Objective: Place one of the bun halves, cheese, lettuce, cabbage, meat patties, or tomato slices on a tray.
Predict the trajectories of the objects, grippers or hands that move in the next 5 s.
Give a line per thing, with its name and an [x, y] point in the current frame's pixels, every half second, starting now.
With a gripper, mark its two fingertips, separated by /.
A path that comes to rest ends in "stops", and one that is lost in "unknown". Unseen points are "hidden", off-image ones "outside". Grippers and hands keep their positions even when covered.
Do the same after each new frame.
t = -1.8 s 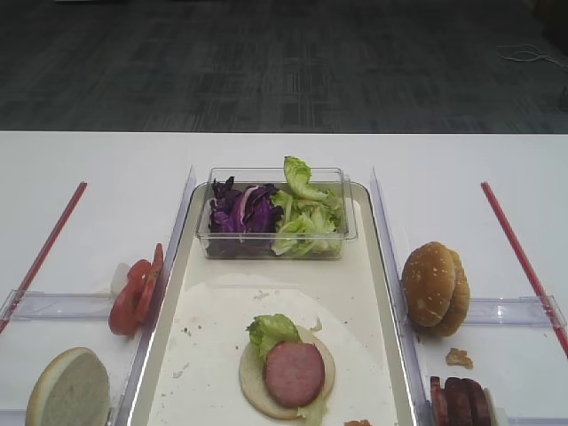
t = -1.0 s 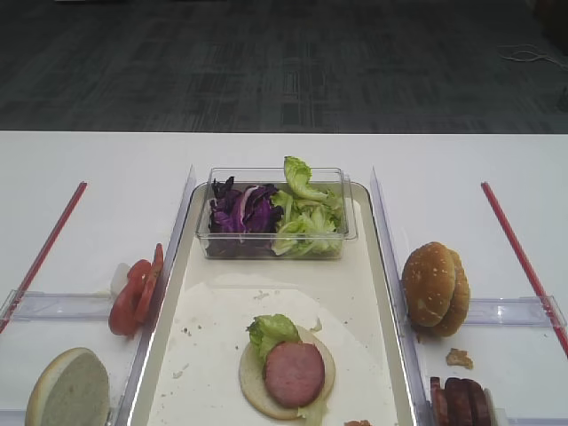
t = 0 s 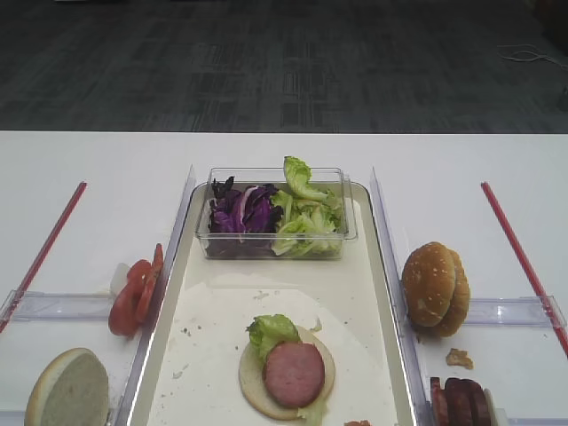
black robot gripper: outside outside outside outside outside outside outside outside [4, 163]/[55, 163] [29, 150]/[76, 150] [60, 162]/[103, 161]

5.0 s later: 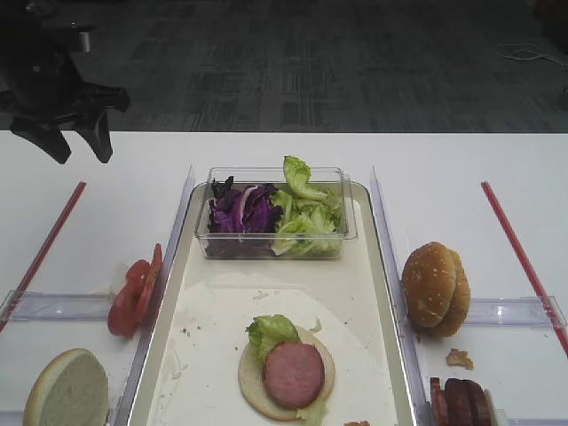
black robot gripper: [63, 163]/[105, 162] [86, 172]/[127, 171] [110, 180]/[149, 180] [137, 186]/[175, 186] [176, 182]/[214, 182] [215, 180]/[253, 179] [233, 186]/[269, 187] [231, 200]/[268, 198] [232, 210]/[264, 207] [235, 211]/[255, 209] [239, 205]/[249, 205]

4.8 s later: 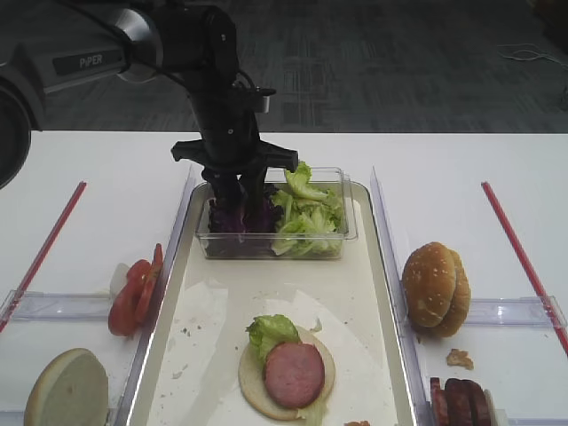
purple cabbage strip: [243, 209] [242, 202] [242, 195] [232, 189] [207, 211] [211, 251] [227, 290] [245, 326] [270, 352] [275, 357] [280, 363]
black robot gripper: [238, 210]/[249, 209] [240, 200]/[249, 199] [241, 190]/[249, 189] [233, 187]/[240, 186] [210, 204]/[217, 204] [217, 245]/[223, 246] [235, 283]/[241, 285] [257, 317]/[262, 319] [288, 339]/[293, 343] [292, 345]/[297, 349] [296, 351]/[302, 355]

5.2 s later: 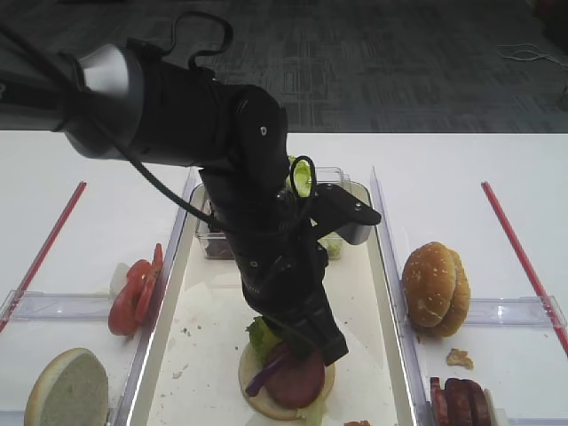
purple cabbage strip: [280, 364] [280, 367] [281, 371] [284, 376] [287, 377] [289, 375] stops
black robot gripper: [295, 354]/[301, 358] [294, 358]/[300, 361] [292, 360]/[301, 366] [284, 357]/[303, 373] [278, 333]/[302, 352] [274, 297]/[297, 316] [269, 262]/[293, 280] [216, 232]/[242, 246] [131, 206]/[159, 213] [46, 179]/[77, 180] [20, 184]/[51, 184]

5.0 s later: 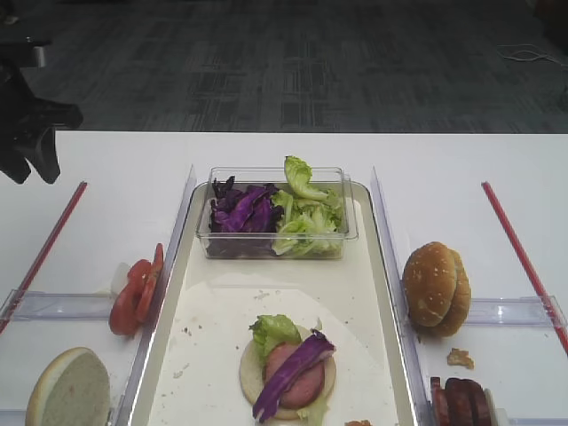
black robot gripper: [20, 184]/[51, 184] [1, 214]/[15, 214] outside outside outside outside outside outside outside outside outside

